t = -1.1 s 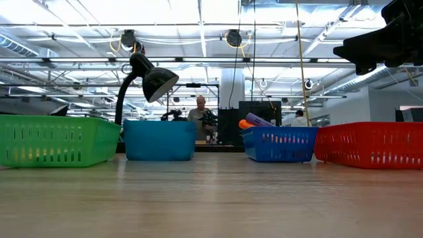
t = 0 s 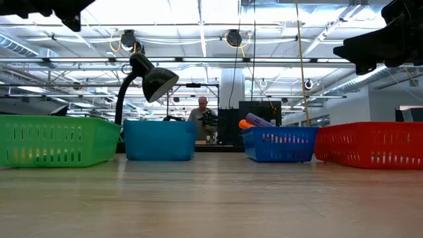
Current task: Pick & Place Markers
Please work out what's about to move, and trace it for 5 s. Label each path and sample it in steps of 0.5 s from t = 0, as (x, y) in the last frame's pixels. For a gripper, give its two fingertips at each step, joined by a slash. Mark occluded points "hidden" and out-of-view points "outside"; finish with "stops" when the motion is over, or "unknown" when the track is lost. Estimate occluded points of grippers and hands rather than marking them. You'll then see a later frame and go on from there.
robot's left gripper: outside (105, 18)/(94, 8) (100, 22)/(88, 12) (103, 48)/(91, 40) (104, 54)/(93, 46) stops

